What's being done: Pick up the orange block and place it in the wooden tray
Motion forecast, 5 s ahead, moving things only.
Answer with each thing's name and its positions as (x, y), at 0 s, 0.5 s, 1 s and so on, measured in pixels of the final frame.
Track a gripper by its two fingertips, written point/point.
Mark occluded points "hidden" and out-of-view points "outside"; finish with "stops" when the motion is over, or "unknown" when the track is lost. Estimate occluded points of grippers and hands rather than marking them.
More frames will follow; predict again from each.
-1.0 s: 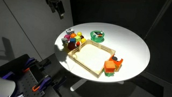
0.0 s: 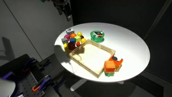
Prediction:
gripper: (69, 21)/(62, 15) (80, 24)/(73, 19) (89, 30)/(82, 24) (97, 36)/(90, 29) (105, 43)/(98, 35) (108, 53)/(101, 44) (109, 57)/(103, 48) (109, 57)/(103, 48) (111, 61)/(105, 52) (112, 65)/(106, 55) (112, 69)/(106, 59)

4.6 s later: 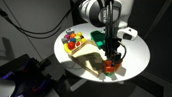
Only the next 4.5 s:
orange block: (110, 67) (109, 67) (109, 66) (107, 63) (100, 62) (94, 65) stops
gripper: (112, 66)/(106, 56) (111, 69)/(106, 59) (110, 69)/(107, 63) (108, 64)/(105, 59) (101, 61)/(98, 56) (98, 59)/(92, 51) (93, 56)/(88, 47) (88, 50)/(81, 42) (85, 44)/(77, 36) unknown

